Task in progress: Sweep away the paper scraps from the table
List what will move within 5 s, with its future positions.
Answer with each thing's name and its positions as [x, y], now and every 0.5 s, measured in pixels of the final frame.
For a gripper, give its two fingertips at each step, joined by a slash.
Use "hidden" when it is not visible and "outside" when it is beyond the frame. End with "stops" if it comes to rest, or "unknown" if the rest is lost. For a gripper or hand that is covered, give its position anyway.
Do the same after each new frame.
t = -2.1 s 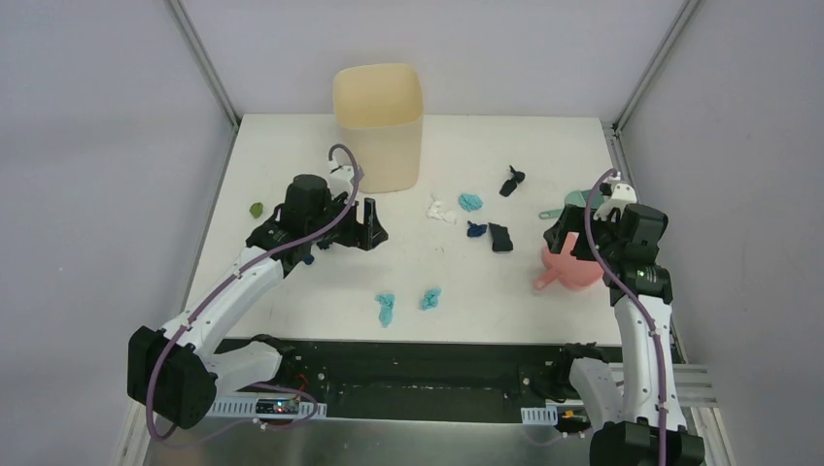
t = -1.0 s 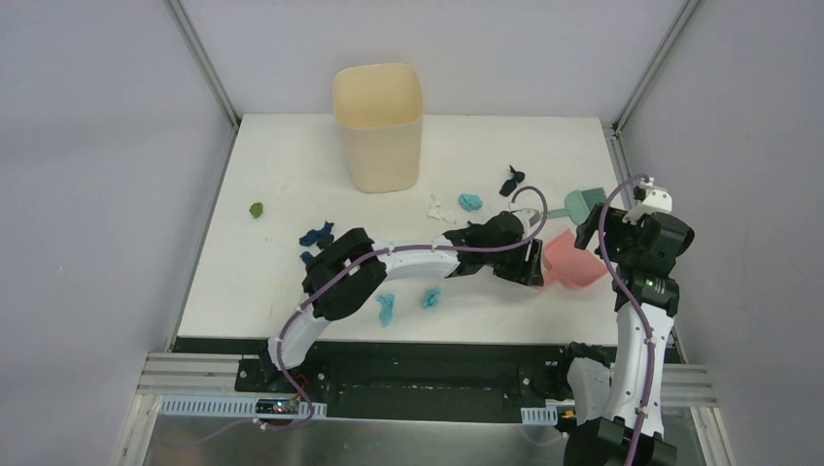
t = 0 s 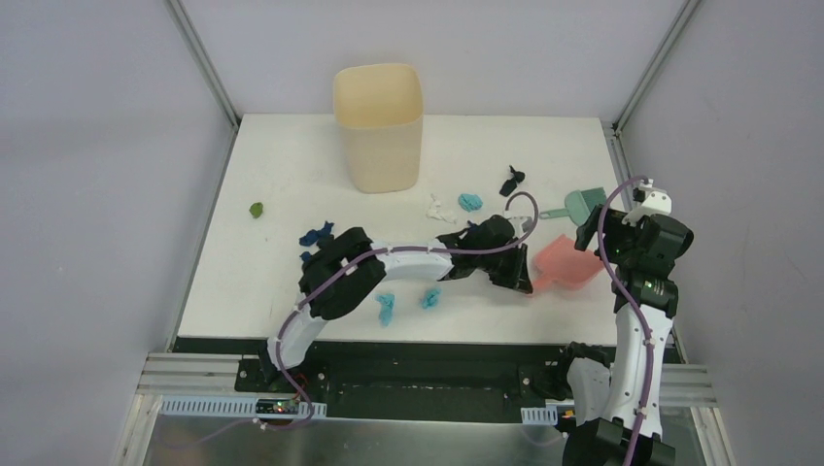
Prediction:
pink dustpan: [564, 265] [526, 263] [481, 304] stops
green hand brush: [579, 206] [579, 206] [579, 206] [581, 207] [583, 210] [581, 219] [575, 237] [575, 237] [575, 237] [573, 261] [573, 259]
robot's left gripper: [531, 286]/[533, 287] [470, 276]/[473, 278] [435, 301]/[438, 305] [429, 282]/[439, 299] [420, 252]/[440, 277] [424, 250]/[445, 273] stops
robot's right gripper: [580, 228]/[618, 238] [580, 228]/[618, 237] [576, 228]/[614, 236] [574, 221]/[600, 227] [572, 211]/[593, 212] [563, 225]/[578, 222] [575, 257]/[576, 255] [576, 218]/[587, 217] [578, 230]/[581, 229] [569, 253]/[570, 250] [551, 236]/[576, 235]

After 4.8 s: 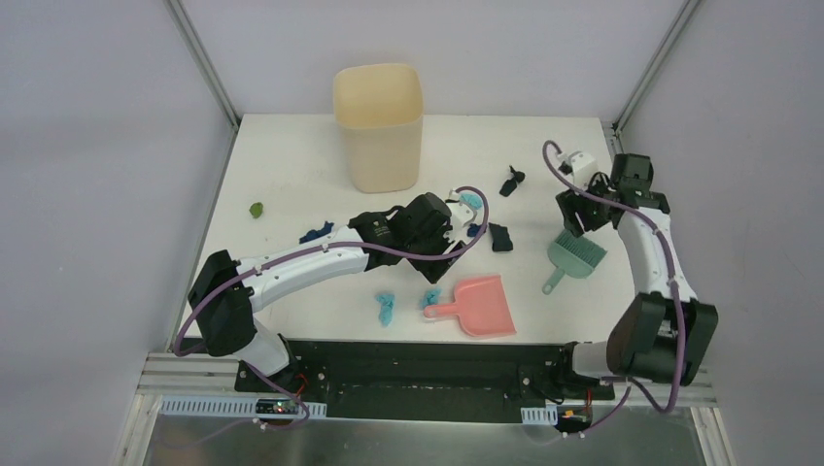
green hand brush: [573, 259] [573, 259] [573, 257] [554, 254] [541, 252] [540, 251] [542, 251] [532, 257] [521, 263] [510, 269] [504, 272]
robot's left gripper: [425, 247]/[445, 270] [424, 245]/[444, 268] [421, 241]/[442, 263] [417, 237]/[439, 258] [418, 239]/[440, 260] [419, 240]/[441, 261] [419, 241]/[440, 262] [432, 253]/[452, 272] [464, 261]/[479, 271] [474, 263]/[485, 264] [479, 274]/[482, 273]
robot's right gripper: [566, 225]/[585, 214] [544, 266]/[565, 270] [545, 274]/[566, 277] [557, 276]/[562, 276] [561, 293]/[569, 290] [560, 289]/[572, 285] [567, 284]/[568, 284] [568, 275]/[570, 274] [553, 300]/[555, 298] [549, 308]/[550, 306] [543, 304]/[544, 301]

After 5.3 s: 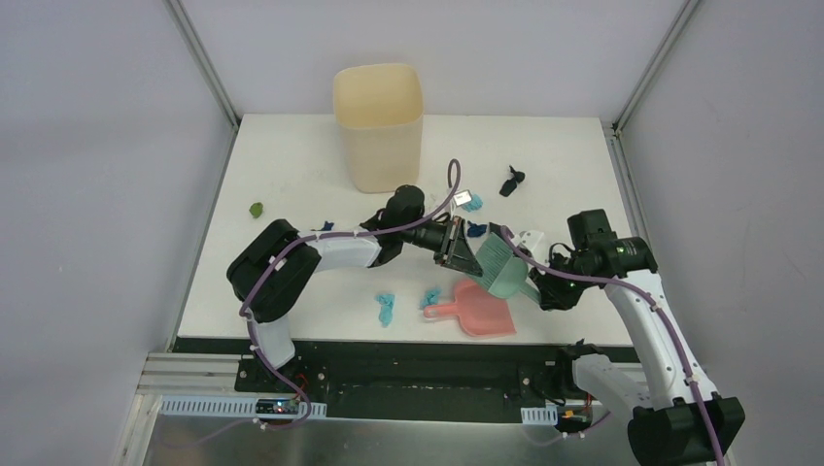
green hand brush: [505, 269] [506, 269] [497, 254] [483, 232] [476, 216] [476, 213] [470, 237] [459, 276] [455, 293] stops
robot's left gripper: [484, 271]/[485, 270] [485, 269]/[485, 269] [475, 259]/[475, 259] [462, 240]/[462, 240] [452, 219]/[452, 219] [452, 221]/[452, 221] [420, 212]/[431, 228] [425, 231]/[430, 249] [447, 266]/[448, 277] [450, 270]/[451, 282] [452, 284]/[452, 287]
robot's right gripper: [544, 303]/[545, 301] [538, 262]/[554, 251] [537, 251]/[543, 249] [521, 250]/[523, 246] [511, 249]/[512, 246] [512, 244]/[512, 243] [512, 264]/[513, 264] [503, 288]/[504, 288] [503, 299]/[503, 299] [501, 305]/[501, 304] [496, 288]/[500, 278]

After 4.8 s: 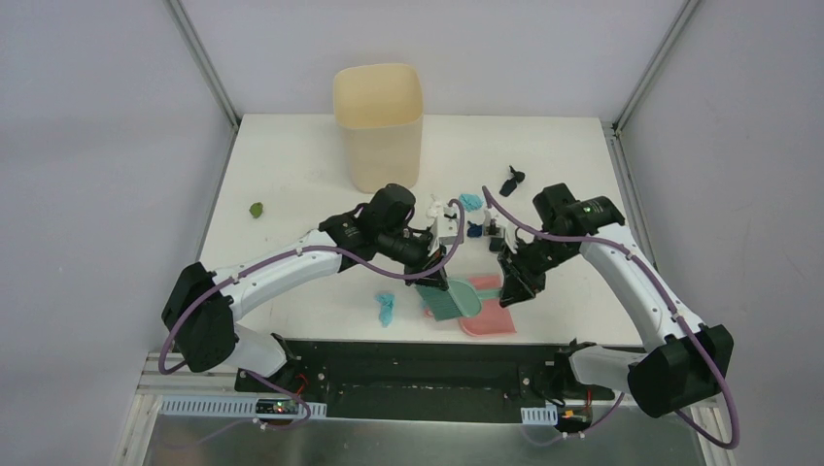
pink dustpan: [478, 308] [478, 308] [478, 308] [478, 308] [478, 308] [478, 308] [478, 308] [478, 308] [479, 306] [481, 304] [472, 270]
green hand brush: [455, 297] [458, 297] [458, 295] [460, 294] [460, 293] [469, 286] [488, 270] [508, 248] [520, 239] [534, 227] [553, 192]
robot's left gripper: [450, 282]/[450, 284] [454, 280]/[454, 282] [453, 276]/[453, 278] [454, 274]/[454, 276] [454, 273]/[454, 275] [454, 273]/[454, 277] [444, 268]/[448, 291] [436, 300]/[435, 322] [439, 308]/[438, 321] [445, 306]/[445, 317] [432, 273]/[435, 282]
robot's right gripper: [501, 303]/[502, 298] [494, 283]/[498, 272] [499, 289]/[500, 282] [498, 288]/[499, 286] [498, 288]/[499, 284] [499, 282]/[499, 282] [517, 265]/[518, 265] [534, 250]/[535, 250] [538, 248]/[538, 248] [540, 247]/[540, 247] [572, 196]/[573, 195]

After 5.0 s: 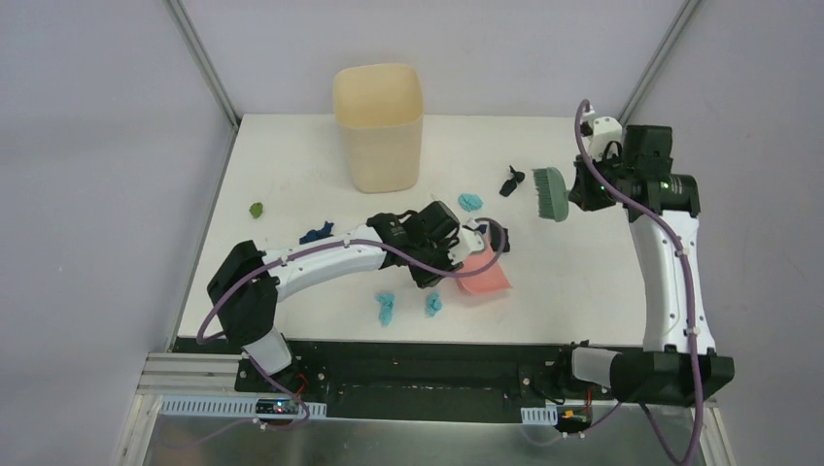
pink dustpan: [474, 270] [450, 264] [451, 265] [454, 269] [456, 270] [453, 272] [453, 274] [451, 286] [455, 286] [452, 275] [443, 258]
green hand brush: [554, 193] [543, 174] [526, 173] [492, 217] [473, 249] [523, 221] [540, 247] [529, 255] [497, 265] [494, 238] [497, 204]
twisted black paper scrap: [512, 180] [512, 180] [511, 183] [492, 238] hidden hidden hidden hidden hidden hidden hidden
wide black paper scrap: [498, 237] [498, 237] [498, 237] [499, 259] [496, 269] [496, 269] [498, 269] [497, 269] [465, 279] [463, 264] [475, 244]
dark blue paper scrap: [476, 229] [476, 229] [476, 229] [466, 253] [448, 272] [442, 272] [443, 273] [439, 284] [443, 283] [442, 275] hidden
rounded light blue paper scrap: [470, 202] [470, 202] [470, 202] [456, 208] stops
robot's left gripper: [432, 274]/[436, 283] [409, 268]/[414, 277] [409, 271]/[414, 280] [411, 276]/[416, 284] [411, 279]/[416, 287] [405, 276]/[410, 285] [405, 277]/[409, 286] [401, 285]/[404, 295] [404, 289]/[407, 298] [405, 278]/[408, 287] [394, 267]/[399, 276]
robot's right gripper: [573, 196]/[573, 196] [546, 167]/[546, 166] [524, 166]/[524, 166] [493, 214]/[494, 214] [486, 230]/[487, 230] [537, 213]/[538, 213] [551, 240]/[552, 239] [542, 246]/[543, 246] [518, 253]/[519, 253] [519, 226]/[520, 226] [515, 197]/[515, 197]

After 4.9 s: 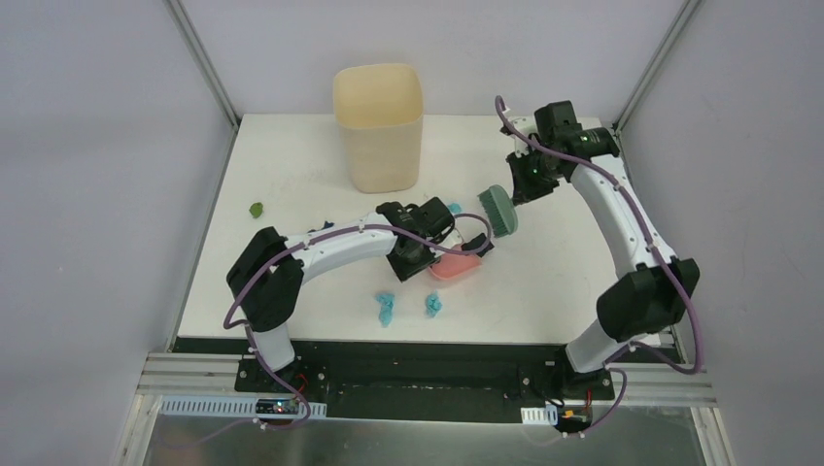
pink dustpan: [449, 261] [416, 242] [406, 246] [403, 243] [405, 238] [413, 241] [425, 258] [431, 268] [432, 267] [441, 249] [442, 236]
green hand brush: [501, 209] [483, 183] [469, 184] [435, 206] [430, 213] [456, 210] [493, 213] [486, 227] [469, 235] [501, 223] [520, 233]
wide black paper scrap: [476, 245] [471, 242] [471, 242] [471, 242] [471, 242] [471, 242] [471, 242] [457, 247] [445, 248] [459, 232] [465, 227]
dark blue paper scrap: hidden [412, 236] [402, 239] [394, 243] [394, 241] [402, 244] [411, 260] [415, 270] [419, 269] [426, 256] [427, 245]
rounded light blue paper scrap: [451, 211] [451, 211] [451, 211] [419, 233] [411, 240] [420, 246] [430, 264] [435, 273] [439, 271] [444, 257] [444, 247]
white paper scrap: hidden [430, 207] [430, 207] [410, 221] [408, 227] [418, 232] [428, 249] [431, 258] [432, 258] [439, 243] [439, 233]
robot's left gripper: [398, 268]/[403, 276] [370, 258]/[376, 266] [360, 261]/[367, 268] [356, 264]/[363, 270] [359, 259]/[366, 266] [371, 246]/[378, 253] [382, 268]/[388, 276] [381, 281]/[385, 288] [384, 278]/[389, 286] [392, 264]/[397, 272] [393, 254]/[399, 261]
robot's right gripper: [517, 201]/[518, 201] [495, 176]/[496, 176] [477, 178]/[477, 177] [443, 189]/[443, 189] [434, 210]/[434, 210] [472, 186]/[472, 186] [518, 206]/[519, 206] [506, 218]/[506, 218] [486, 225]/[487, 225] [526, 212]/[527, 211] [542, 239]/[543, 239]

